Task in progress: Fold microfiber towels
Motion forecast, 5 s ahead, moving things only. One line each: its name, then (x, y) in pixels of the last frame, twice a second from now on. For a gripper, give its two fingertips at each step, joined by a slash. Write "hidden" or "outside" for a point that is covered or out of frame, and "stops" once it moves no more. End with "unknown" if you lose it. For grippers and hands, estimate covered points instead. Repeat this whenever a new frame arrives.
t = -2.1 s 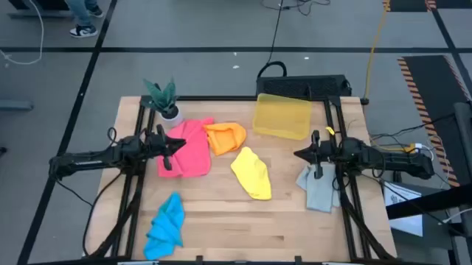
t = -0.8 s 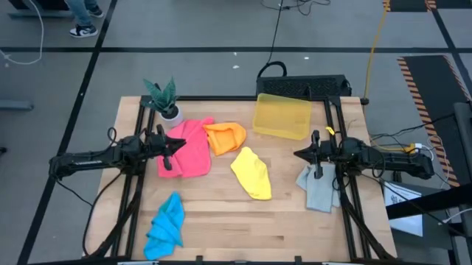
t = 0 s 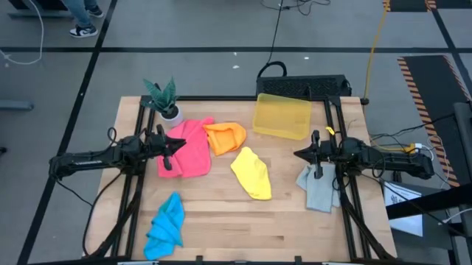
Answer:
yellow microfiber towel: (251, 174) (251, 174) (251, 174) (251, 174) (251, 174) (251, 174) (251, 175) (256, 201) (265, 220) (257, 195) (246, 195)
robot's left gripper: (187, 141)/(187, 143) (187, 141)/(187, 143) (187, 141)/(187, 143) (187, 141)/(187, 143) (187, 141)/(187, 143) (187, 141)/(187, 143) (187, 141)/(187, 143) (186, 139)/(186, 141) (177, 126)/(177, 128) (189, 148)/(188, 150) (207, 182)/(207, 185)
robot's right gripper: (293, 155)/(293, 155) (298, 160)/(298, 160) (286, 162)/(286, 162) (277, 175)/(276, 171) (267, 198)/(263, 191) (264, 199)/(262, 193) (260, 195)/(260, 195) (268, 204)/(268, 204) (279, 194)/(279, 194) (258, 201)/(258, 201) (253, 184)/(253, 184)

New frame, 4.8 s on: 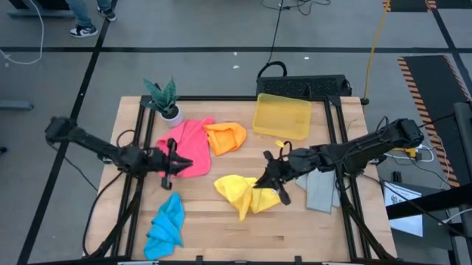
yellow microfiber towel: (246, 194) (246, 195) (247, 195) (248, 195) (248, 193) (258, 212) (253, 215) (246, 210) (242, 200) (239, 190) (239, 193)
robot's left gripper: (195, 164)/(195, 167) (230, 203)/(229, 206) (243, 215)/(242, 218) (249, 211)/(247, 220) (248, 208)/(248, 208) (227, 220)/(227, 220) (214, 210)/(214, 210) (217, 154)/(217, 154) (213, 158)/(213, 158) (209, 179)/(209, 179) (208, 183)/(208, 183)
robot's right gripper: (254, 186)/(254, 186) (257, 178)/(257, 178) (262, 182)/(262, 182) (263, 181)/(263, 181) (266, 190)/(266, 190) (290, 219)/(290, 219) (287, 213)/(287, 213) (272, 158)/(272, 158) (271, 167)/(271, 167) (265, 186)/(265, 186) (267, 191)/(267, 191)

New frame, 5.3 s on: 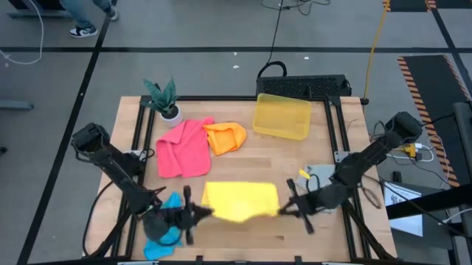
yellow microfiber towel: (240, 200) (244, 207) (244, 200) (244, 194) (250, 209) (252, 225) (244, 203) (244, 185) (244, 189) (243, 191) (242, 193)
robot's left gripper: (215, 213)/(215, 213) (210, 225)/(210, 225) (213, 166)/(213, 166) (215, 169)/(215, 169) (222, 204)/(222, 205) (213, 211)/(213, 211) (214, 159)/(214, 159) (214, 175)/(214, 175) (214, 185)/(214, 185) (211, 201)/(211, 201) (212, 193)/(212, 193)
robot's right gripper: (277, 218)/(277, 218) (298, 234)/(298, 234) (270, 168)/(270, 168) (271, 167)/(271, 167) (277, 213)/(277, 213) (291, 216)/(291, 216) (275, 157)/(275, 157) (272, 175)/(272, 175) (275, 189)/(275, 189) (273, 203)/(273, 203) (271, 185)/(271, 185)

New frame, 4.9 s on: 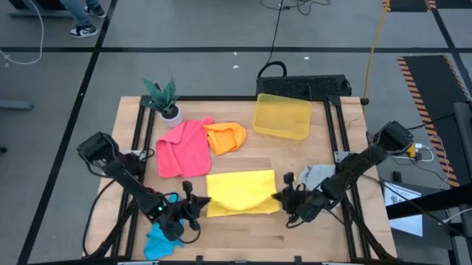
robot's left gripper: (212, 198)/(212, 198) (214, 184)/(214, 184) (212, 203)/(212, 203) (209, 208)/(209, 208) (209, 210)/(209, 211) (209, 212)/(209, 219) (216, 205)/(216, 207) (212, 212)/(212, 212) (214, 215)/(214, 216) (211, 221)/(211, 221) (219, 207)/(219, 208)
robot's right gripper: (271, 194)/(271, 194) (270, 182)/(270, 182) (273, 198)/(273, 198) (272, 205)/(272, 205) (272, 209)/(272, 208) (277, 222)/(274, 214) (269, 203)/(269, 203) (273, 209)/(273, 209) (269, 207)/(269, 207) (274, 206)/(274, 206) (267, 198)/(267, 198)

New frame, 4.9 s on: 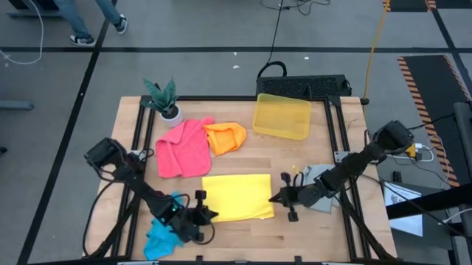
yellow microfiber towel: (237, 197) (237, 197) (247, 187) (250, 185) (250, 185) (250, 185) (251, 187) (245, 198) stops
robot's left gripper: (219, 213)/(219, 213) (212, 191)/(212, 191) (226, 208)/(226, 209) (224, 178)/(224, 179) (226, 213)/(226, 213) (230, 195)/(230, 195) (228, 217)/(228, 217) (236, 218)/(236, 218) (227, 206)/(227, 206) (228, 207)/(228, 207) (230, 219)/(229, 221)
robot's right gripper: (268, 200)/(268, 200) (268, 195)/(268, 195) (271, 180)/(271, 180) (268, 192)/(268, 192) (269, 181)/(269, 181) (263, 191)/(263, 191) (270, 179)/(270, 179) (262, 214)/(262, 214) (256, 233)/(254, 227) (256, 229)/(255, 223) (257, 224)/(257, 223)

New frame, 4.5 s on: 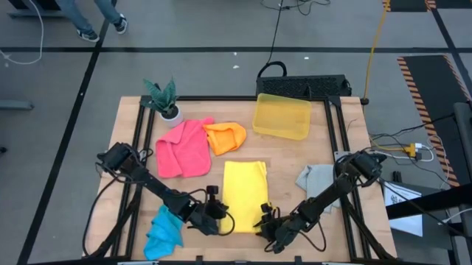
yellow microfiber towel: (245, 197) (244, 195) (244, 193) (246, 201) (248, 207) (248, 206) (248, 204) (249, 201) (254, 235) (249, 213) (255, 225)
robot's left gripper: (228, 207)/(228, 207) (230, 219)/(229, 221) (229, 223)/(225, 232) (225, 224)/(225, 224) (224, 241)/(223, 242) (229, 215)/(229, 215) (231, 194)/(231, 195) (232, 197)/(232, 197) (222, 236)/(222, 237) (230, 180)/(230, 180) (231, 196)/(231, 197)
robot's right gripper: (256, 229)/(255, 223) (257, 224)/(257, 223) (255, 221)/(255, 221) (255, 223)/(255, 223) (260, 245)/(260, 245) (256, 218)/(256, 218) (257, 197)/(257, 197) (259, 206)/(259, 206) (273, 243)/(273, 243) (262, 193)/(262, 192) (262, 210)/(262, 210)

